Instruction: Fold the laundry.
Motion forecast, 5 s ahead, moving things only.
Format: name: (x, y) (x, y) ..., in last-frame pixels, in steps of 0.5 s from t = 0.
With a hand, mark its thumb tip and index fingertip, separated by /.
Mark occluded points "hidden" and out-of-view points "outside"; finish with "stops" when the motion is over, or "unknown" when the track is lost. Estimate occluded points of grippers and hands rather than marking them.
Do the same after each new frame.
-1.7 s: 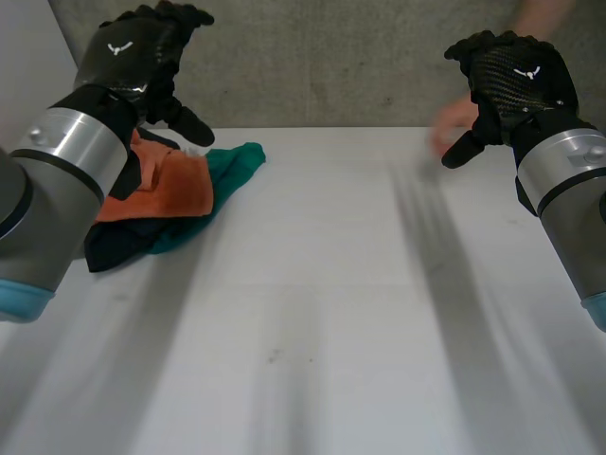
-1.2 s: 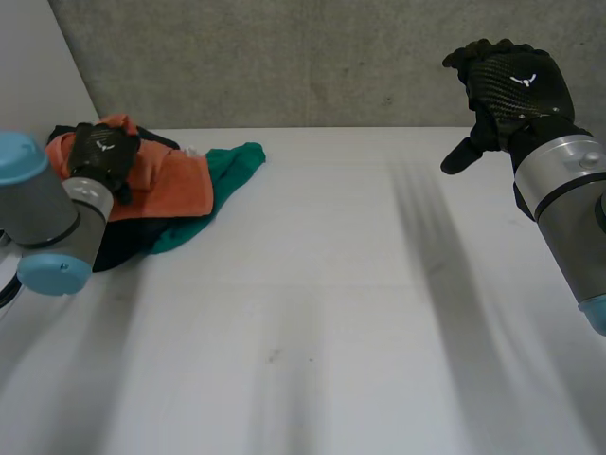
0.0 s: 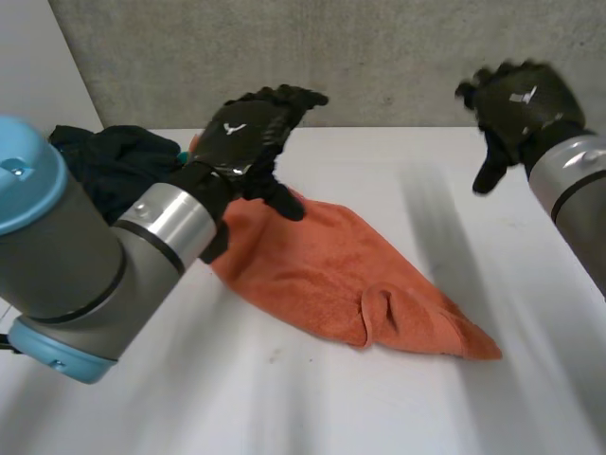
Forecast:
orange towel: (320, 265) (320, 265) (325, 265) (327, 258) (326, 260) (337, 278) (341, 282) (344, 285) (343, 274) (340, 255) (336, 235)
left robot hand: (298, 214)/(324, 100) (231, 242)/(259, 157) (192, 236)/(217, 179) (190, 190)/(209, 151) (194, 212)/(214, 164) (203, 273)/(229, 209) (197, 277)/(222, 223) (192, 280)/(215, 237) (194, 284)/(216, 245) (201, 287)/(223, 250) (208, 291)/(230, 254)
right robot hand: (480, 189)/(459, 91) (429, 262)/(410, 203) (412, 290)/(395, 257) (469, 235)/(451, 204) (510, 207)/(492, 173) (499, 242)/(478, 206) (511, 255)/(482, 218) (523, 267)/(487, 230) (526, 278)/(487, 232) (521, 289)/(484, 227) (517, 300)/(481, 222)

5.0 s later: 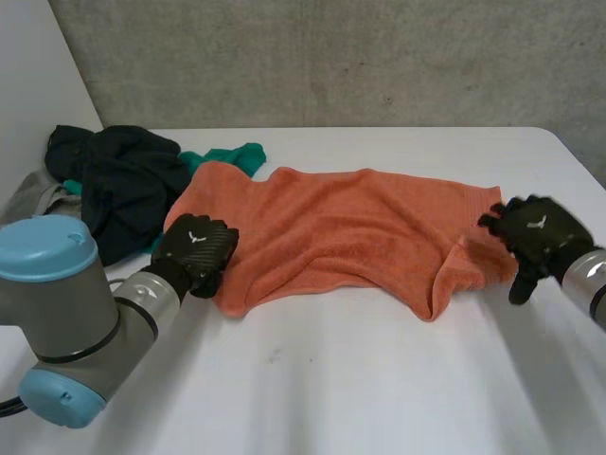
orange towel: (336, 235) (336, 235) (341, 233) (351, 237) (354, 247) (356, 247) (360, 247) (360, 247) (360, 247) (362, 247) (359, 275)
left robot hand: (208, 291)/(230, 254) (208, 286)/(230, 248) (210, 279)/(232, 242) (208, 275)/(228, 232) (187, 294)/(206, 242) (193, 297)/(212, 247) (219, 272)/(240, 228) (218, 282)/(241, 241) (215, 297)/(238, 254) (213, 281)/(235, 245) (177, 313)/(206, 272)
right robot hand: (517, 300)/(481, 222) (493, 288)/(463, 231) (510, 269)/(489, 231) (563, 262)/(550, 235) (573, 283)/(561, 257) (573, 290)/(561, 265) (572, 294)/(560, 269) (575, 295)/(559, 267) (579, 298)/(559, 267) (579, 302)/(559, 274) (591, 304)/(576, 274)

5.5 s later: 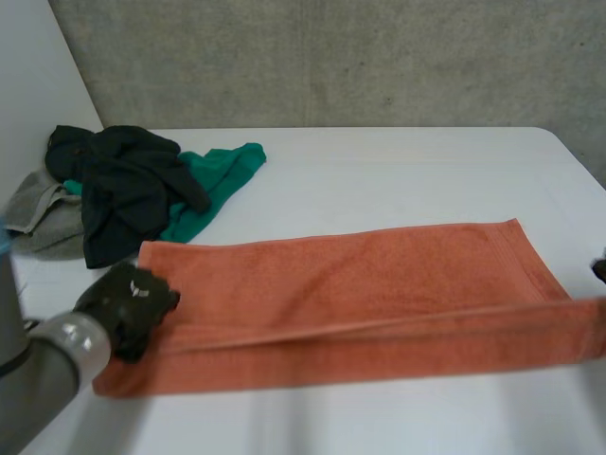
orange towel: (355, 310) (360, 282) (352, 285) (368, 285) (432, 286) (400, 287) (367, 289) (369, 291) (357, 294) (339, 297) (331, 299)
left robot hand: (133, 356)/(170, 308) (180, 265)/(197, 233) (181, 264)/(208, 194) (162, 283)/(185, 207) (178, 282)/(208, 204) (218, 271)/(251, 188) (259, 261)/(294, 172) (284, 320)/(314, 252) (246, 314)/(275, 240) (225, 276)/(253, 187) (250, 269)/(274, 178)
right robot hand: (604, 305)/(597, 273) (544, 226)/(528, 199) (559, 230)/(537, 170) (567, 305)/(542, 259) outside outside (398, 278)/(361, 198) (478, 332)/(450, 275) (462, 302)/(432, 258) (402, 277)/(364, 219) (356, 286)/(322, 213)

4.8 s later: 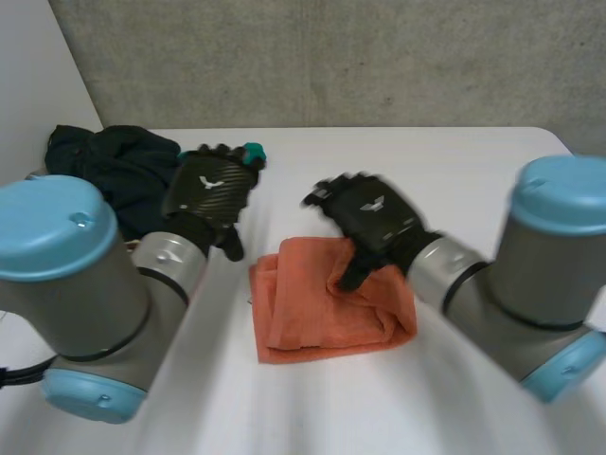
orange towel: (331, 299) (331, 299) (320, 293) (313, 296) (313, 297) (313, 297) (325, 288) (353, 268) (416, 227) (549, 186) (561, 193)
left robot hand: (237, 255)/(259, 162) (269, 290)/(296, 202) (231, 276)/(252, 184) (204, 266)/(221, 170) (261, 292)/(277, 203) (278, 305)/(300, 217) (287, 253)/(330, 153) (289, 259)/(335, 160) (291, 264)/(340, 167) (292, 273)/(338, 179) (293, 272)/(340, 177)
right robot hand: (347, 285)/(307, 201) (370, 286)/(346, 230) (326, 304)/(286, 254) (294, 354)/(226, 293) (350, 303)/(317, 226) (366, 313)/(345, 239) (391, 284)/(374, 211) (406, 255)/(391, 204) (455, 212)/(446, 179) (579, 184)/(584, 149) (576, 209)/(585, 147)

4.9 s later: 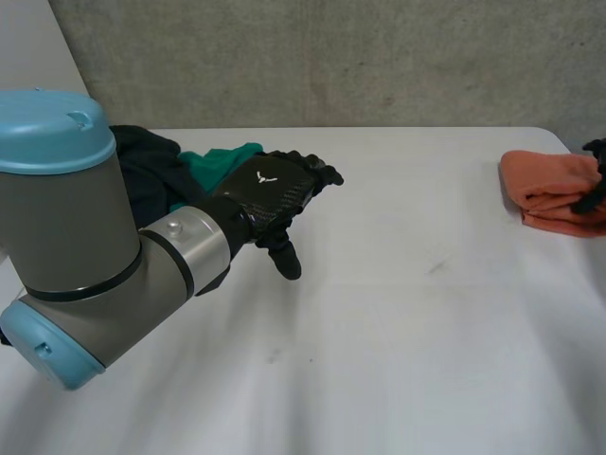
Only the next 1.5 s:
left robot hand: (294, 275)/(340, 180) (292, 262)/(338, 163) (68, 131)/(95, 61) (106, 180)/(125, 136)
right robot hand: (576, 209)/(585, 147) outside (373, 302)/(327, 214) (408, 342)/(365, 259)

